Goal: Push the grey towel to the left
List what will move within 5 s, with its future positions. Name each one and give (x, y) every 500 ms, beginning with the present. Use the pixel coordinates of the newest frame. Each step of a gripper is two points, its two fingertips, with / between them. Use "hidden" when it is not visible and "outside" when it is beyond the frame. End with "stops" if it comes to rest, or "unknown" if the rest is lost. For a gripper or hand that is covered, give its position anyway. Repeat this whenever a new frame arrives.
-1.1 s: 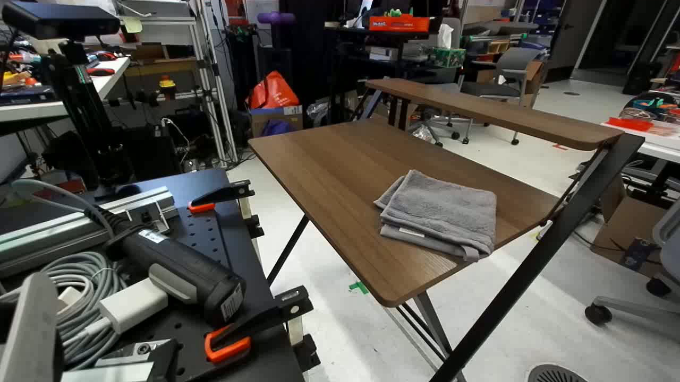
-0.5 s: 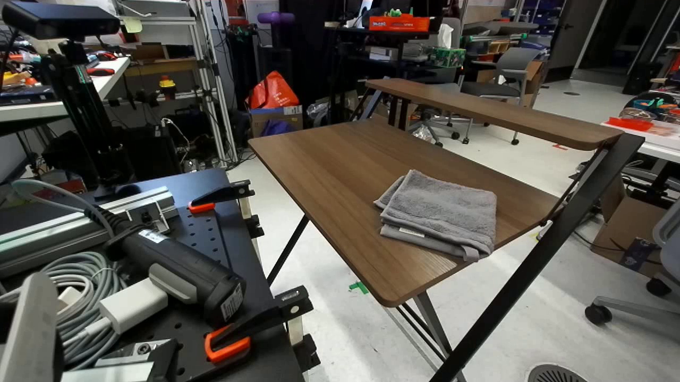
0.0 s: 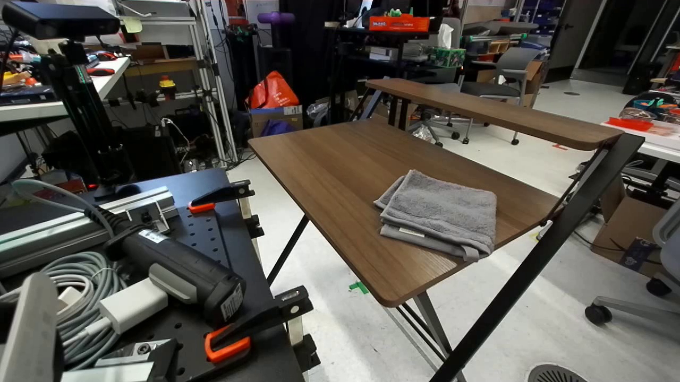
folded grey towel: (439, 214) (439, 214) (439, 214) (439, 214) (439, 214) (439, 214) (433, 209) (426, 201) (402, 181) (382, 164) (372, 156)
gripper: outside outside outside (476, 106)/(429, 95) (468, 168)/(433, 144) (462, 205)/(425, 179) (460, 231)/(424, 202) (444, 227)/(411, 204) (415, 205)/(385, 192) (396, 184)/(368, 176) (384, 171)/(358, 164)

